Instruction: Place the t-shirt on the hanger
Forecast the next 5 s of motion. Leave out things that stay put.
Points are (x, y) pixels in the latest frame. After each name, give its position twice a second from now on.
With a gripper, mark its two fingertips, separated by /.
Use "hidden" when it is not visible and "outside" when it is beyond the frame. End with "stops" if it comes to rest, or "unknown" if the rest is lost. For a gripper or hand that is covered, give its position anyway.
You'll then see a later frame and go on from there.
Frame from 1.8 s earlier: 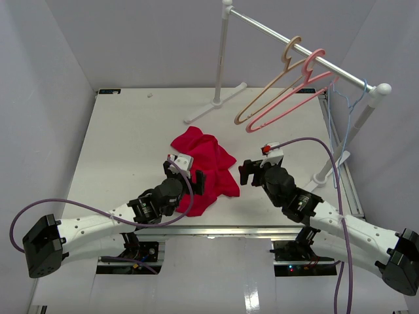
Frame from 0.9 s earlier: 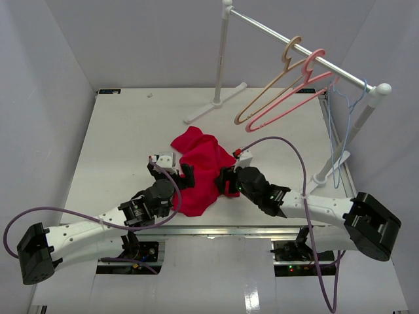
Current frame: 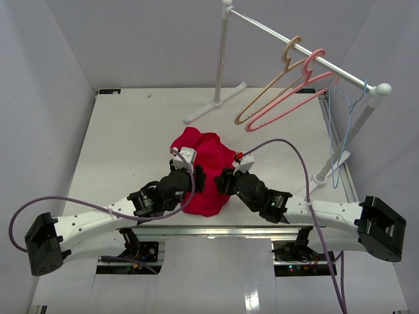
red t-shirt: (205, 171) (207, 169) (207, 167) (204, 164) (203, 163) (204, 164) (206, 166) (206, 167) (210, 173) (215, 177) (216, 177)
robot's left gripper: (191, 170)/(205, 174) (198, 201)/(208, 205) (201, 204)/(201, 204) (190, 191)/(190, 191) (189, 191)/(189, 191) (186, 185)/(186, 185) (189, 183)/(189, 183) (190, 181)/(190, 181) (185, 181)/(185, 181) stops
robot's right gripper: (216, 177)/(225, 175) (233, 185)/(246, 183) (239, 187)/(251, 186) (228, 189)/(240, 185) (213, 190)/(223, 185) (239, 180)/(239, 180) (254, 176)/(255, 176) (256, 176)/(257, 176) (264, 179)/(266, 179) (229, 190)/(240, 183) (208, 218)/(218, 205)

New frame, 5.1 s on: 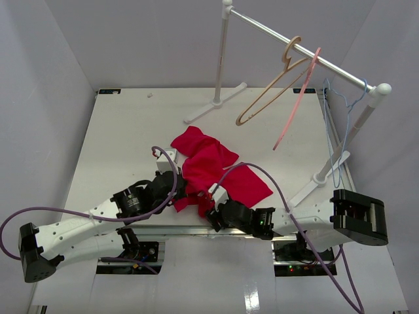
red t-shirt: (217, 177) (217, 177) (217, 175) (217, 180) (215, 178) (214, 177) (215, 178) (212, 179) (206, 179) stops
tan plastic hanger: (275, 87) (276, 88) (276, 88) (277, 88) (276, 87) (275, 86) (276, 87) (279, 88) (282, 89) (283, 89) (285, 88)
robot's left gripper: (185, 181)/(185, 181) (185, 181)/(185, 181) (186, 188)/(186, 188) (192, 175)/(193, 175) (181, 162)/(190, 160) (191, 171)/(200, 173) (181, 166)/(189, 167) (177, 160)/(185, 160) (177, 161)/(187, 161) (178, 162)/(178, 162) (185, 168)/(185, 168)
robot's right gripper: (206, 217)/(217, 205) (205, 217)/(213, 208) (235, 199)/(235, 199) (233, 192)/(234, 192) (226, 176)/(226, 176) (222, 176)/(222, 175) (226, 178)/(226, 177) (220, 185)/(221, 185) (208, 167)/(208, 166) (208, 170)/(209, 170) (230, 177)/(232, 177)

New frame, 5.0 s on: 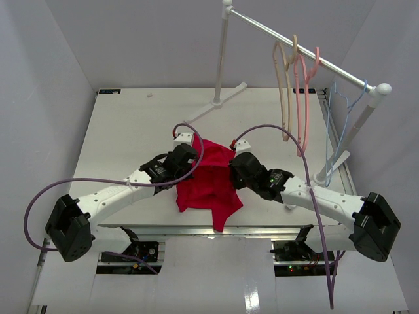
pink plastic hanger: (304, 101) (303, 101) (301, 101) (298, 100) (296, 99) stops
tan plastic hanger: (285, 88) (283, 89) (279, 88) (277, 88) (276, 87) stops
robot's left gripper: (187, 169)/(187, 169) (189, 179)/(189, 179) (188, 176)/(188, 176) (187, 172)/(187, 172) (181, 164)/(184, 164) (172, 155)/(182, 155) (168, 160)/(176, 159) (166, 169)/(174, 168) (171, 167)/(171, 167) (179, 169)/(179, 169) (176, 175)/(176, 175)
robot's right gripper: (230, 177)/(232, 177) (222, 185)/(234, 178) (213, 178)/(224, 167) (208, 171)/(218, 160) (210, 164)/(210, 164) (195, 163)/(195, 163) (194, 160)/(194, 160) (194, 160)/(194, 160) (198, 165)/(198, 165) (203, 160)/(204, 159) (212, 161)/(229, 155)

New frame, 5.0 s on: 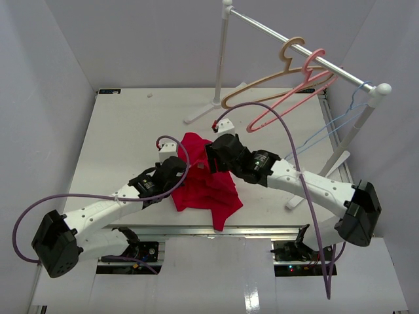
blue wire hanger: (335, 126) (336, 125) (339, 123) (341, 122) (341, 121) (341, 121) (340, 121) (341, 123) (339, 122) (337, 121) (335, 110)
robot's right gripper: (211, 161)/(227, 155) (229, 151)/(250, 147) (252, 124)/(276, 125) (295, 126)/(319, 135) (301, 124)/(322, 137) (309, 119)/(327, 135) (314, 117)/(330, 135) (315, 127)/(325, 137) (323, 129)/(329, 134) (322, 130)/(322, 130) (327, 116)/(327, 116)

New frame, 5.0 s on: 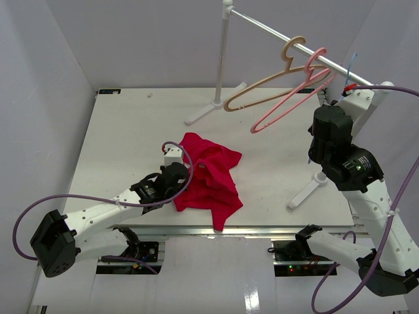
blue wire hanger: (336, 110) (323, 116) (317, 124) (318, 129) (315, 128) (316, 132) (319, 139) (303, 153) (288, 166) (274, 165) (263, 165)
pink plastic hanger: (297, 96) (297, 97) (295, 100) (298, 110) (297, 115) (297, 117) (299, 118) (296, 114) (295, 107) stops
tan plastic hanger: (278, 84) (277, 84) (273, 89) (281, 97) (280, 101) (281, 103) (286, 103) (281, 99) (279, 92) stops
white clothes rack: (289, 97) (289, 97) (288, 101) (287, 106) (286, 110) stops
robot's left gripper: (181, 177)/(181, 177) (182, 178)/(182, 178) (181, 179)/(181, 179) (184, 179)/(184, 179) (186, 176)/(186, 176) (190, 168)/(190, 168) (192, 173)/(192, 173) (192, 173)/(192, 173) (192, 171)/(192, 171) (185, 166)/(185, 166) (183, 158)/(183, 158)
robot's right gripper: (328, 116)/(328, 116) (318, 122)/(319, 122) (316, 131)/(316, 131) (311, 142)/(311, 142) (311, 147)/(312, 147) (291, 151)/(291, 151) (302, 171)/(302, 172) (304, 180)/(304, 180) (291, 187)/(291, 187) (280, 190)/(280, 190) (277, 190)/(277, 190)

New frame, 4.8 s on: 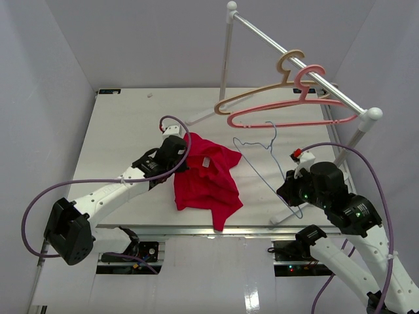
red t-shirt: (207, 179) (206, 178) (206, 178) (206, 178) (206, 178) (206, 177) (202, 173) (198, 169) (198, 168) (195, 167) (191, 168)
blue wire hanger: (266, 164) (258, 168) (251, 172) (246, 175) (241, 176) (235, 175) (220, 174) (207, 174) (208, 168) (207, 171) (206, 179)
robot's left gripper: (183, 162)/(183, 162) (184, 158)/(184, 158) (186, 158)/(186, 158) (187, 157)/(187, 157) (186, 157)/(186, 157) (189, 153)/(189, 153) (197, 151)/(197, 151) (197, 153)/(197, 153) (195, 158)/(195, 158) (171, 152)/(182, 162) (176, 135)/(182, 144)
robot's right gripper: (277, 191)/(277, 191) (273, 194)/(273, 194) (265, 197)/(265, 197) (260, 198)/(260, 198) (257, 198)/(257, 198) (252, 197)/(252, 197) (232, 201)/(232, 200) (224, 190)/(224, 190) (220, 184)/(220, 184) (219, 188)/(219, 188) (220, 199)/(220, 199)

